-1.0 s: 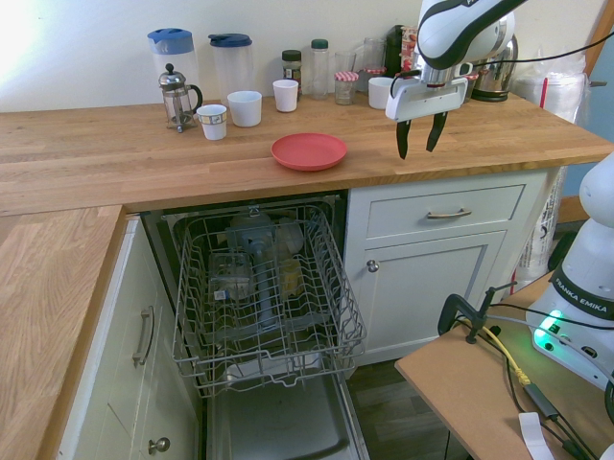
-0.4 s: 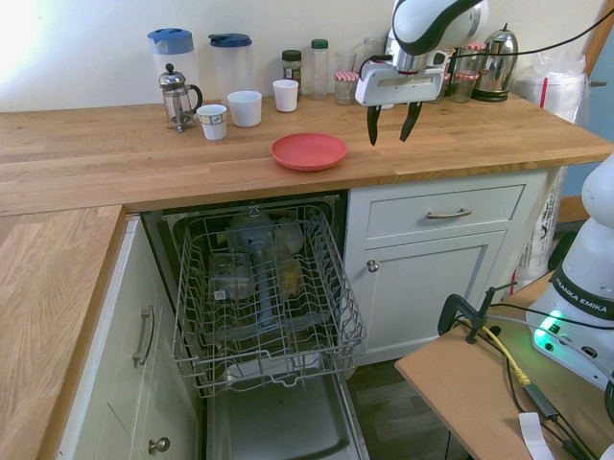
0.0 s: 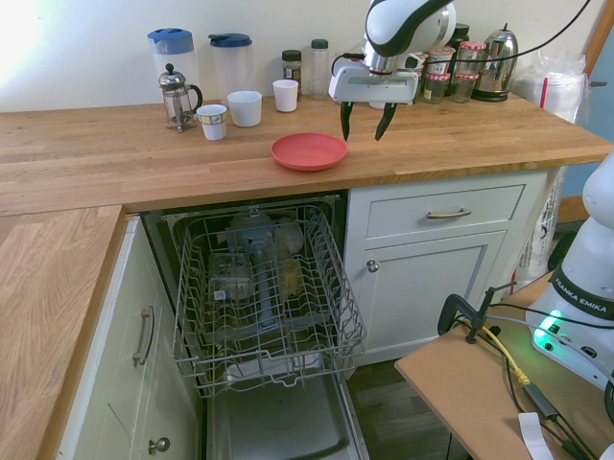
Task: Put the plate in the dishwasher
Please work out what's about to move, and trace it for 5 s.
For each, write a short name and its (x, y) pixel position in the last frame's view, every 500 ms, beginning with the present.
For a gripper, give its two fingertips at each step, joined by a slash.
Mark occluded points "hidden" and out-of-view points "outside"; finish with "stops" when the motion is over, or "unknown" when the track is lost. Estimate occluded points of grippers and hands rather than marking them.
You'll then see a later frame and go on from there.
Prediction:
red plate: (309, 151) (309, 151) (309, 151) (308, 151) (307, 151) (304, 150) (299, 126) (282, 103) (265, 112) (245, 119) (200, 140)
robot gripper: (345, 140)/(377, 140) (327, 143)/(356, 147) (323, 145)/(351, 150) (327, 148)/(347, 150) (333, 150)/(344, 148) (334, 147)/(341, 143) (330, 117)/(335, 113) (307, 79)/(312, 76) (277, 72)/(280, 70) (245, 74)/(247, 71) (196, 98)/(197, 95)

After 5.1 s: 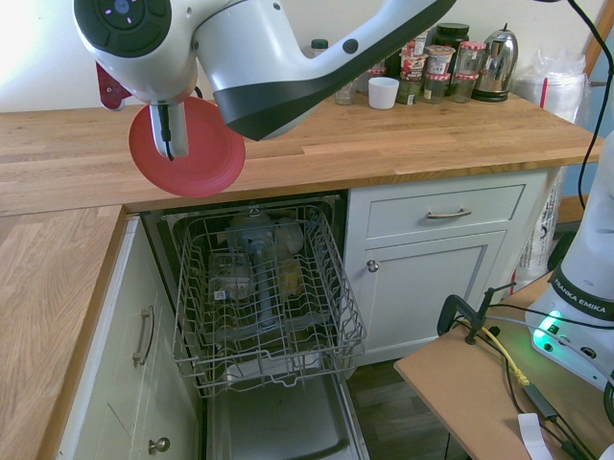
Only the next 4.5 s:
red plate: (187, 147) (199, 157) (209, 212) (216, 251) (225, 280) (232, 296) (233, 306) stops
robot gripper: (182, 106)/(183, 103) (195, 120)/(195, 116) (202, 181)/(202, 177) (209, 224)/(209, 220) (218, 257)/(218, 253) (225, 277)/(225, 273) (228, 289)/(228, 285) (229, 296)/(228, 284) (229, 302)/(228, 281) (229, 307)/(227, 279)

